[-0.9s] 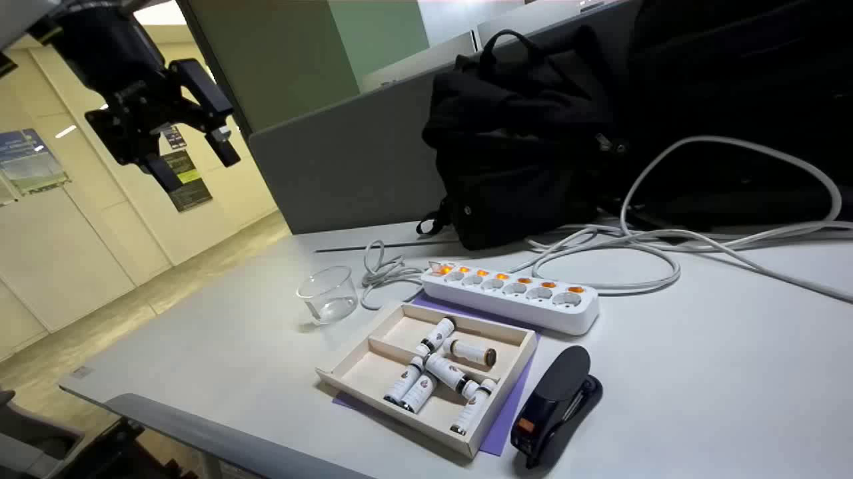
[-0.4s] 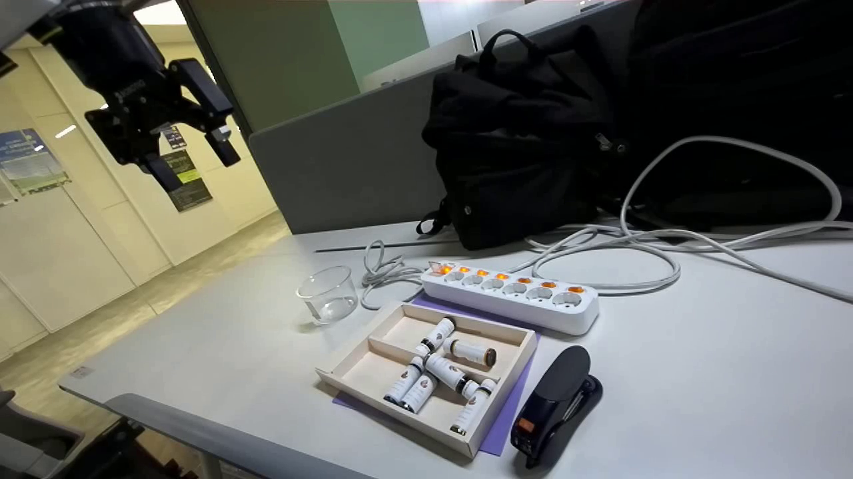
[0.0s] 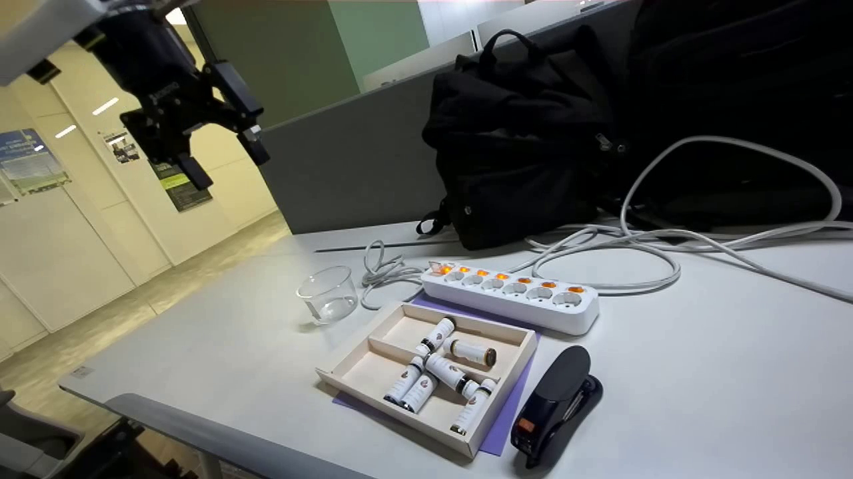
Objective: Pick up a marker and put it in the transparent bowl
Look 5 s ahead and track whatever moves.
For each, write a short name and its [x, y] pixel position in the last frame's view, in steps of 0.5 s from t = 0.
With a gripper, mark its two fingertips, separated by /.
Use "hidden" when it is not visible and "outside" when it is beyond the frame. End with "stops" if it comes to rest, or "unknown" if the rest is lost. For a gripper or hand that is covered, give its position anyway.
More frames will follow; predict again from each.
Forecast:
small white bottle: [450, 375] [450, 375] [450, 375] [450, 375] [450, 375] [450, 375] [451, 372] [452, 367] [437, 356] [399, 305] [369, 245]
small white bottle: [473, 407] [473, 407] [473, 407] [473, 407] [473, 407] [473, 407] [474, 404] [474, 398] [468, 393] [457, 389] [453, 387]
black robot gripper: [205, 186]/[263, 161] [263, 213]/[336, 191] [322, 244]/[398, 216] [381, 278]/[454, 239] [436, 318]/[496, 273] [437, 360]/[493, 316] [436, 372]/[480, 337] [438, 369]/[465, 348] [424, 356]/[444, 343] [385, 302]/[405, 292] [358, 243]/[375, 235]

